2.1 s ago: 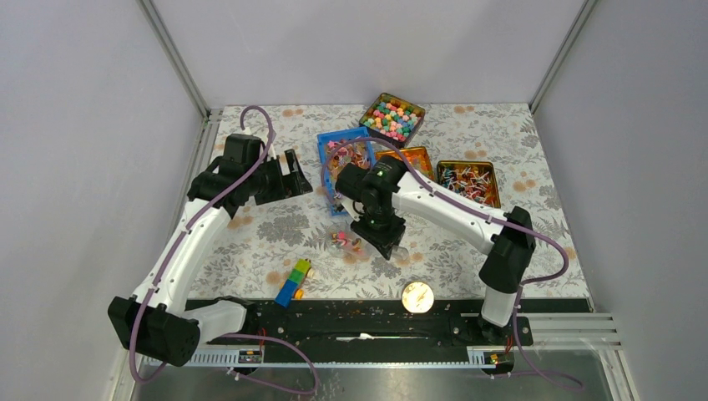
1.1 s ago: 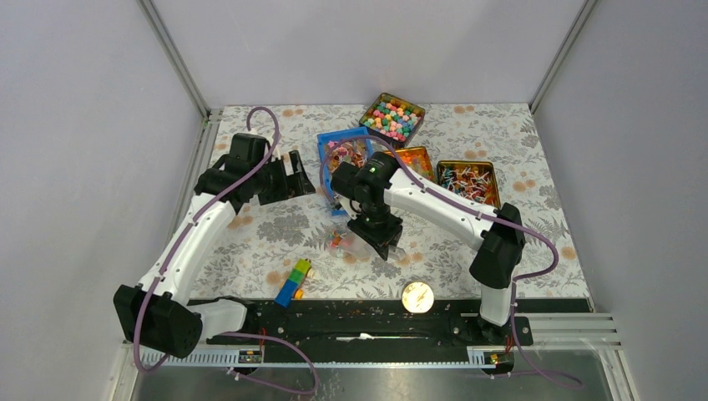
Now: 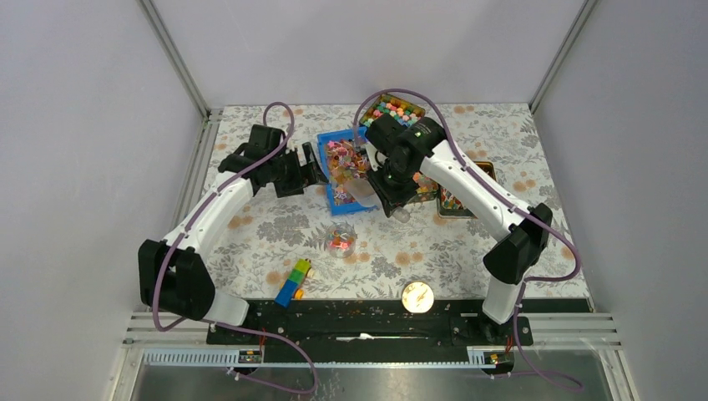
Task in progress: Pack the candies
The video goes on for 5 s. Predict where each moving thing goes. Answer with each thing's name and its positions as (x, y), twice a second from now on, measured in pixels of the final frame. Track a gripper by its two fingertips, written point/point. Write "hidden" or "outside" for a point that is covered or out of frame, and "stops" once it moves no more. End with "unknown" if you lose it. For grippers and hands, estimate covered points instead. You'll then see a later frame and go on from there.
clear plastic scoop: (373, 198) (381, 191) (376, 194) (373, 198) (374, 207) (374, 214) (369, 214) (364, 213) (360, 205) (358, 201) (356, 197)
blue candy bin: (348, 171) (348, 171) (348, 171) (349, 173) (351, 177) (353, 180) stops
robot's left gripper: (303, 191)/(327, 181) (312, 193)/(334, 181) (319, 194)/(335, 184) (324, 188)/(326, 187) (327, 193)/(330, 191) (331, 197)/(336, 196) (333, 203)/(344, 200) (333, 204)/(341, 201) (334, 203)/(337, 202) stops
robot's right gripper: (388, 214)/(395, 210) (394, 202)/(401, 198) (385, 208)/(393, 205) (383, 211)/(391, 208) (386, 223)/(393, 220) (387, 228)/(394, 225) (381, 227)/(388, 225) (378, 227)/(385, 224) (368, 221)/(375, 218) (358, 211)/(366, 210) (363, 210)/(370, 208)

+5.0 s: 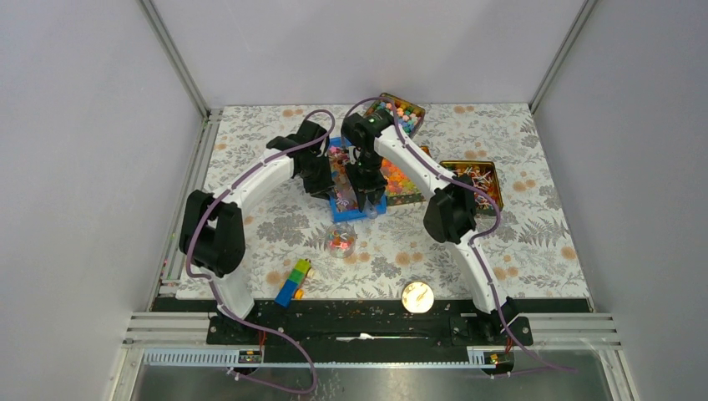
clear plastic scoop: (356, 197) (361, 193) (362, 193) (359, 191) (358, 184) (360, 183) (366, 185) (368, 189) (372, 194) (374, 198) (372, 205)
robot's left gripper: (333, 198)/(336, 197) (334, 198)/(337, 197) (334, 198)/(337, 197) (332, 197)/(339, 196) (322, 182)/(337, 178) (314, 186)/(329, 181) (313, 186)/(328, 181) (311, 194)/(325, 189) (308, 205)/(323, 200) (300, 210)/(327, 199) (297, 206)/(325, 195)
robot's right gripper: (363, 210)/(370, 208) (370, 210)/(377, 208) (368, 206)/(375, 204) (366, 203)/(373, 201) (363, 195)/(370, 192) (366, 189)/(373, 186) (377, 200)/(384, 197) (384, 207)/(391, 203) (389, 218)/(396, 213) (394, 224)/(401, 218) (395, 230)/(401, 223)

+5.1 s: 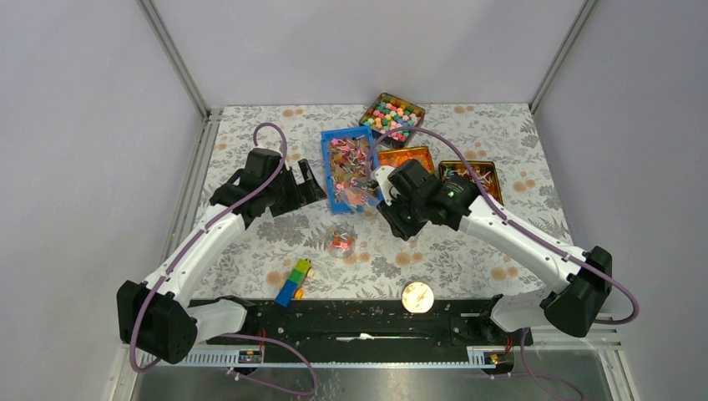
clear plastic scoop: (372, 206) (371, 225) (369, 237) (368, 241) (368, 244) (367, 244) (365, 243) (366, 244) (365, 243) (368, 228) (375, 201)
robot's right gripper: (395, 233)/(401, 226) (396, 247)/(401, 240) (396, 256)/(401, 249) (395, 257)/(400, 250) (394, 256)/(399, 249) (393, 256)/(398, 249) (387, 255)/(392, 249) (388, 259)/(394, 253) (387, 258)/(393, 252) (381, 243)/(387, 237) (392, 218)/(399, 213)

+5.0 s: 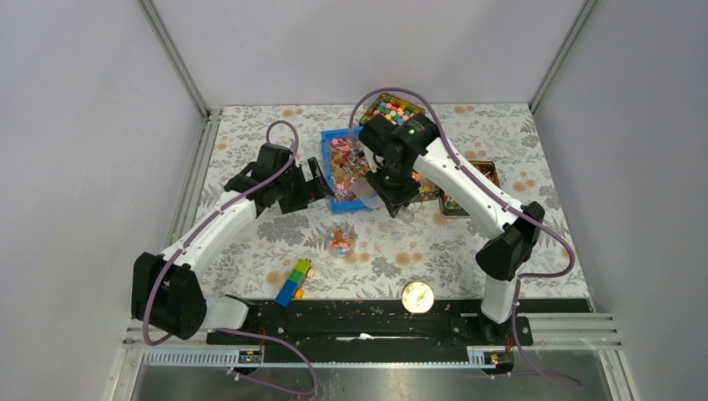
clear plastic scoop: (376, 198) (382, 191) (384, 194) (386, 198) (381, 194) (381, 195) (380, 197) (373, 192) (368, 188) (369, 186) (378, 180)
robot's left gripper: (307, 205)/(333, 194) (316, 196)/(341, 185) (335, 194)/(356, 184) (343, 195)/(364, 186) (317, 187)/(341, 178) (310, 193)/(336, 186) (309, 193)/(335, 187) (308, 193)/(334, 187) (307, 193)/(334, 187) (306, 193)/(333, 187) (316, 187)/(340, 178)
robot's right gripper: (393, 215)/(401, 210) (395, 200)/(403, 196) (401, 199)/(409, 195) (398, 208)/(406, 204) (390, 210)/(397, 206) (394, 216)/(402, 212) (394, 215)/(401, 211) (384, 208)/(392, 205) (376, 201)/(383, 198) (376, 203)/(384, 200) (387, 199)/(394, 196)

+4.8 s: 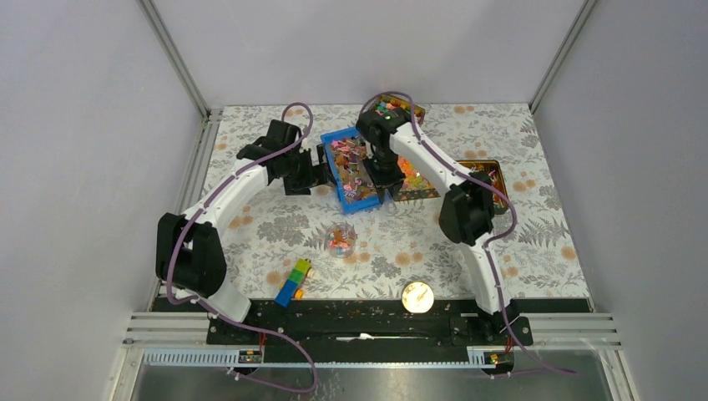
clear plastic scoop: (374, 183) (381, 184) (385, 197) (381, 215) (372, 232) (363, 244) (362, 249) (361, 254) (359, 256) (358, 256) (357, 242)
robot's left gripper: (310, 192)/(336, 184) (316, 190)/(340, 180) (313, 195)/(337, 184) (310, 199)/(335, 187) (307, 204)/(331, 193) (304, 206)/(329, 195) (302, 207)/(328, 196) (300, 207)/(326, 196) (301, 208)/(327, 197) (300, 213)/(327, 203) (306, 221)/(331, 213)
robot's right gripper: (383, 202)/(390, 199) (391, 206)/(398, 203) (395, 216)/(403, 213) (397, 238)/(404, 234) (392, 258)/(399, 253) (384, 272)/(390, 267) (377, 277)/(384, 273) (374, 272)/(382, 270) (370, 273)/(378, 273) (369, 275)/(377, 276) (371, 269)/(379, 269)

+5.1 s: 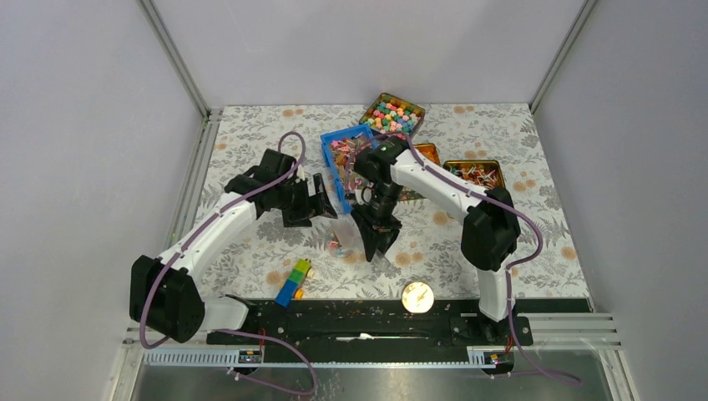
clear plastic scoop: (356, 238) (356, 216) (367, 203) (390, 180) (385, 186) (383, 191) (382, 202) (374, 197) (369, 187) (368, 189) (364, 183)
robot's left gripper: (311, 223)/(336, 215) (322, 222)/(343, 216) (326, 215)/(348, 209) (329, 187)/(345, 176) (335, 181)/(342, 176) (337, 182)/(342, 179) (343, 193)/(348, 190) (343, 195)/(349, 192) (343, 193)/(349, 190) (343, 193)/(349, 190) (338, 196)/(350, 190)
robot's right gripper: (370, 261)/(378, 260) (367, 231)/(375, 229) (373, 221)/(381, 218) (399, 191)/(407, 189) (394, 196)/(401, 193) (394, 205)/(401, 202) (392, 212)/(400, 209) (385, 212)/(392, 209) (374, 203)/(381, 200) (379, 215)/(386, 211) (376, 206)/(383, 203)

